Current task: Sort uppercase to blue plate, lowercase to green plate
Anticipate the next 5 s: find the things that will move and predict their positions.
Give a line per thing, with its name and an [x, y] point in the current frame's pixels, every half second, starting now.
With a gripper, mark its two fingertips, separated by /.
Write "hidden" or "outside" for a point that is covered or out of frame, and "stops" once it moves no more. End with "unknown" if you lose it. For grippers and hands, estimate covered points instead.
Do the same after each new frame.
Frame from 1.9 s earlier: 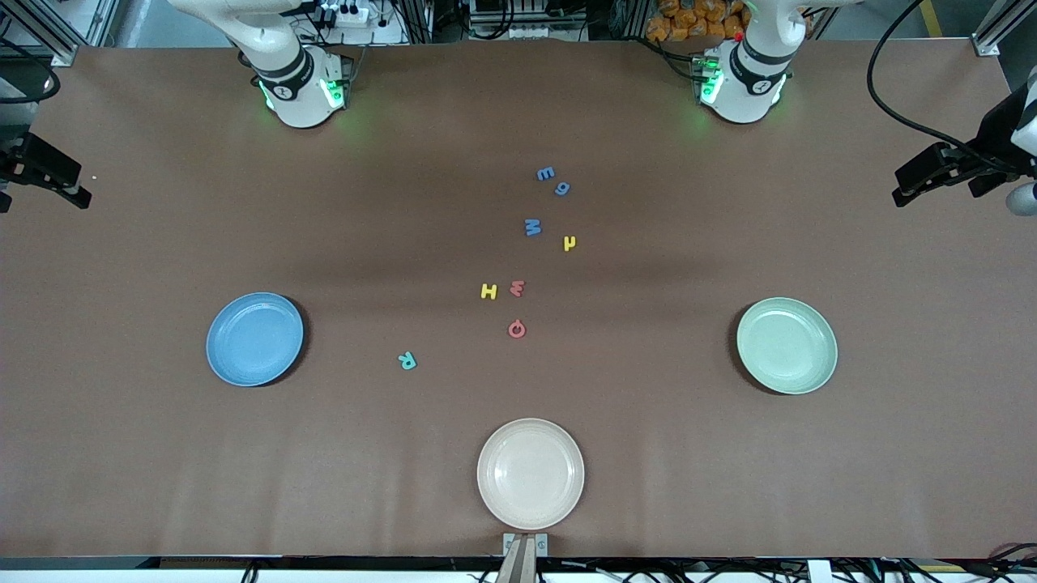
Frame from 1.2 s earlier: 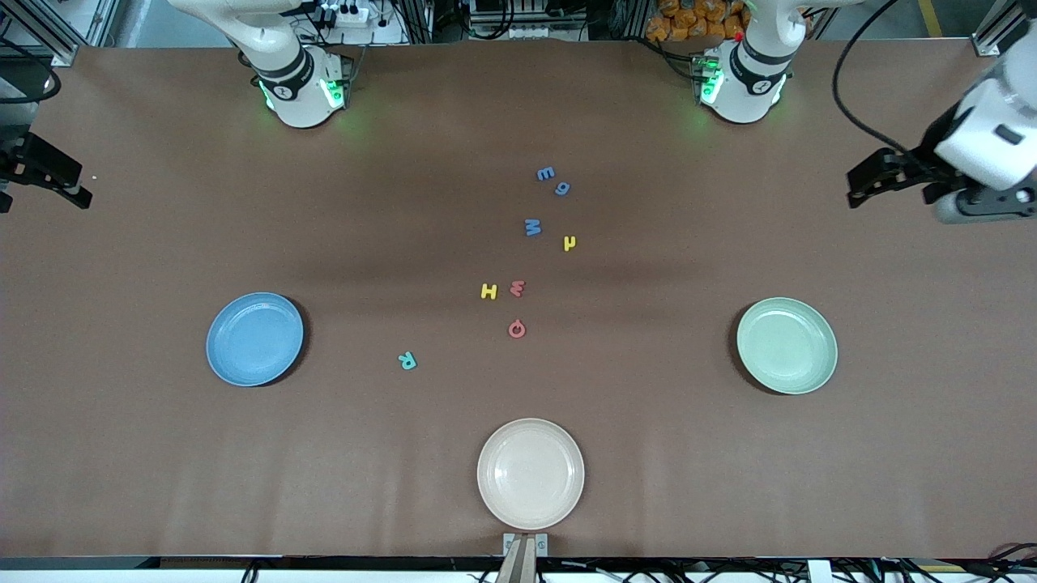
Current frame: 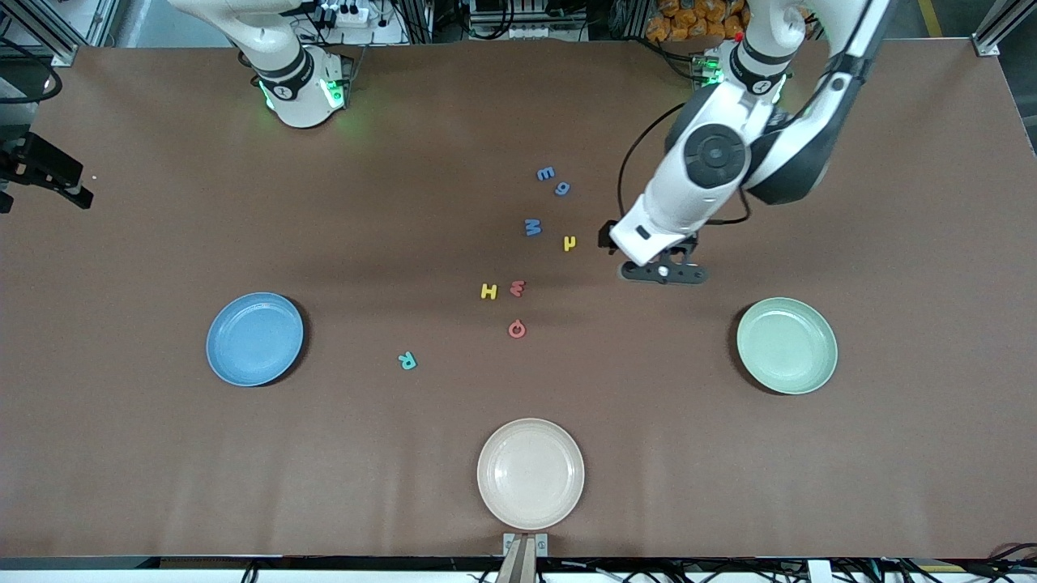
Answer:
yellow lowercase letter: [569, 243] hidden hidden hidden hidden hidden hidden hidden [794, 332] [777, 345] [770, 351]
robot's left gripper: [613, 251]/[662, 254] [556, 233]/[600, 236] [554, 246]/[595, 248] [555, 250]/[594, 249] [552, 245]/[589, 243] [555, 243]/[581, 242] [567, 250]/[578, 249] [669, 292]/[681, 291] [791, 327]/[804, 329] [779, 344]/[813, 348] [796, 350]/[848, 356]
robot's right gripper: [17, 208]/[90, 204] [19, 208]/[93, 204] [20, 209]/[94, 204] [50, 220]/[121, 213] [68, 233]/[137, 225] [123, 269]/[187, 260] [181, 305]/[240, 293] [254, 336]/[307, 320] [364, 309]/[415, 307] [457, 284]/[503, 294] [474, 283]/[518, 295]

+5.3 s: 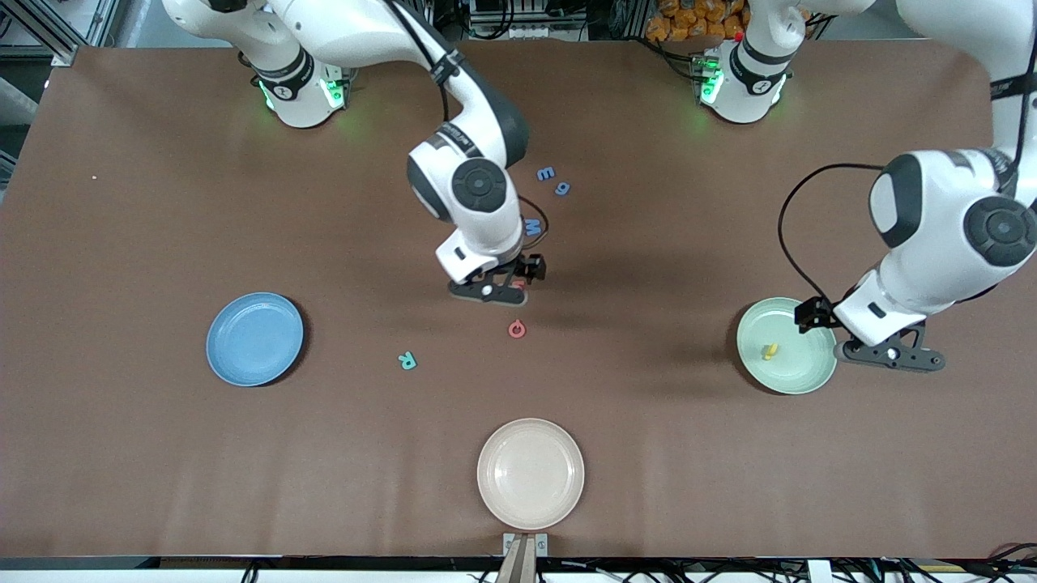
robot's left gripper: [804, 329]/[859, 337] [827, 304]/[888, 312] [837, 299]/[899, 306] [842, 299]/[906, 307] [836, 301]/[898, 309] [806, 300]/[867, 308] [800, 299]/[859, 306] [800, 298]/[859, 306] [801, 293]/[861, 301] [725, 281]/[781, 289] [589, 284]/[638, 300]
robot's right gripper: [483, 272]/[528, 278] [494, 271]/[537, 270] [478, 326]/[522, 326] [494, 338]/[536, 336] [496, 331]/[538, 329] [498, 329]/[539, 327] [495, 330]/[536, 328] [500, 332]/[529, 331] [503, 337]/[520, 336] [429, 361]/[447, 360] [355, 369]/[373, 366]

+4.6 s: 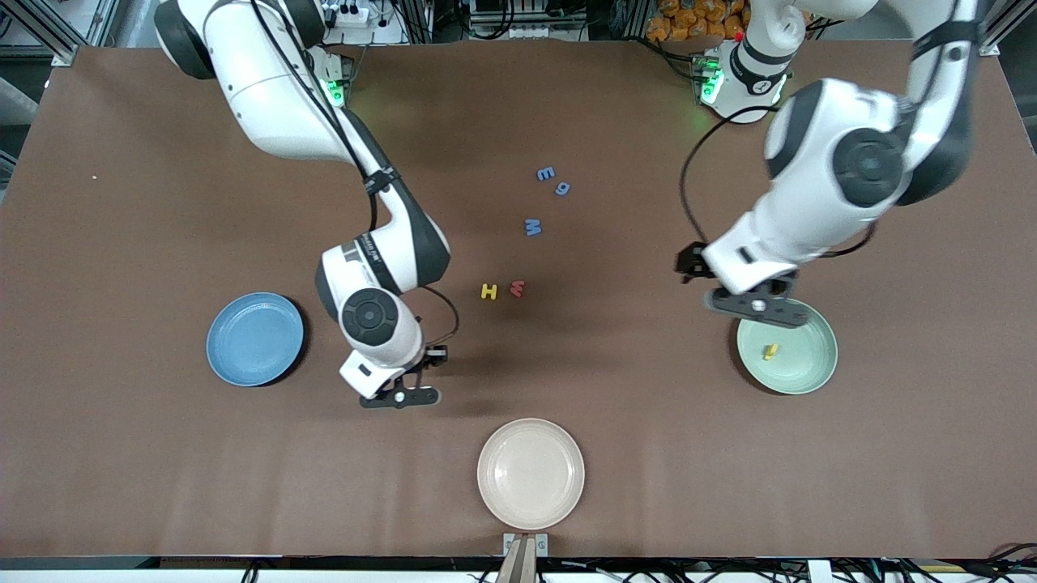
robot's left gripper: [690, 280]/[745, 291] [560, 286]/[607, 300] [513, 299]/[555, 315] [491, 284]/[530, 298] [494, 280]/[525, 290] [504, 284]/[534, 293] [507, 283]/[536, 291] [509, 281]/[532, 288] [515, 285]/[527, 288] [561, 315]/[575, 316] [727, 353]/[743, 356]
robot's right gripper: [408, 366]/[426, 364] [336, 366]/[354, 363] [270, 359]/[288, 354] [237, 355]/[262, 347] [223, 363]/[268, 347] [254, 373]/[299, 358] [297, 377]/[341, 361] [316, 375]/[359, 358] [320, 375]/[363, 358] [359, 377]/[399, 357] [384, 376]/[422, 355]

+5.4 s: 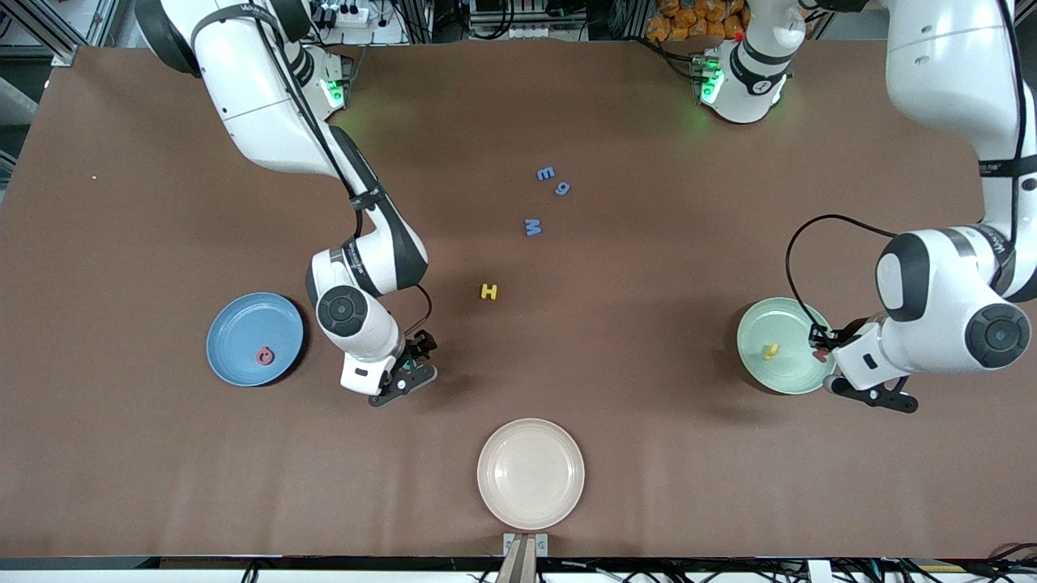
red letter w: [820, 353] [798, 351] [786, 350] stops
robot's left gripper: [814, 344]/[828, 347] [801, 347]/[839, 356] [799, 340]/[851, 353] [681, 313]/[732, 319] [597, 268]/[645, 268] [552, 224]/[597, 225] [540, 192]/[580, 199] [541, 168]/[578, 178] [529, 160]/[562, 178] [537, 161]/[560, 185] [541, 163]/[557, 187]
robot's right gripper: [386, 377]/[424, 356] [386, 376]/[423, 356] [398, 371]/[409, 365] [362, 379]/[374, 373] [254, 368]/[267, 361] [247, 367]/[284, 349] [300, 368]/[343, 352] [310, 365]/[353, 351] stops

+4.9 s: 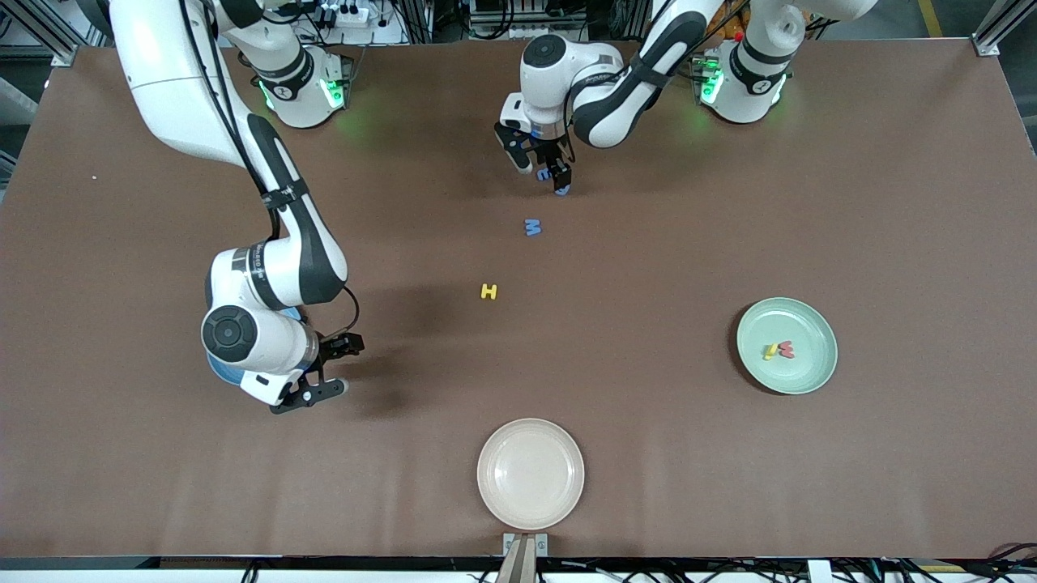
robot's left gripper: [541, 163]/[557, 186] [538, 164]/[549, 186] [537, 164]/[548, 186] [539, 165]/[548, 185] [540, 170]/[546, 183] [541, 180]/[546, 189] [560, 185]/[569, 192] [665, 262]/[679, 266] [752, 297]/[766, 299] [782, 318]/[796, 318] [789, 329]/[820, 329]
robot's right gripper: [311, 365]/[354, 351] [311, 365]/[354, 351] [311, 365]/[354, 351] [311, 365]/[354, 351] [311, 364]/[354, 350] [317, 363]/[360, 349] [362, 348]/[406, 338] [445, 307]/[488, 300] [498, 257]/[538, 251] [515, 234]/[553, 226] [508, 229]/[546, 221]

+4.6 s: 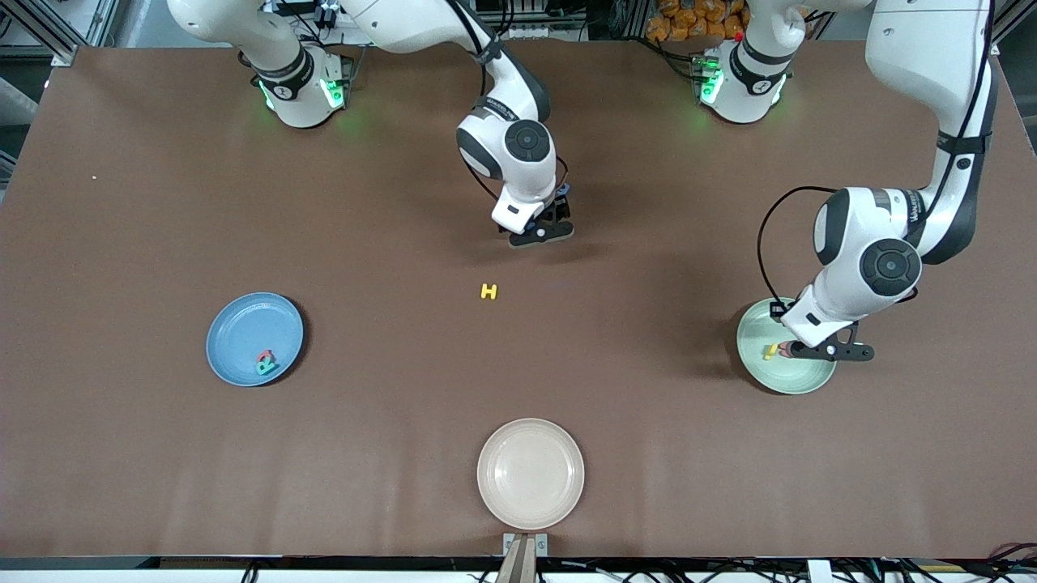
robot's left gripper: [786, 322]/[799, 323] [788, 331]/[826, 331] [792, 328]/[843, 327] [779, 308]/[835, 311] [815, 296]/[877, 298] [874, 281]/[939, 278] [890, 263]/[955, 260] [883, 242]/[948, 241] [873, 242]/[939, 242] [828, 238]/[894, 242] [710, 218]/[770, 229]
robot's right gripper: [514, 233]/[553, 224] [507, 229]/[545, 220] [511, 223]/[549, 216] [511, 224]/[549, 218] [510, 226]/[548, 220] [508, 230]/[546, 224] [526, 232]/[542, 229] [520, 247]/[535, 245] [419, 320]/[435, 320] [299, 348]/[316, 344] [246, 340]/[263, 334]

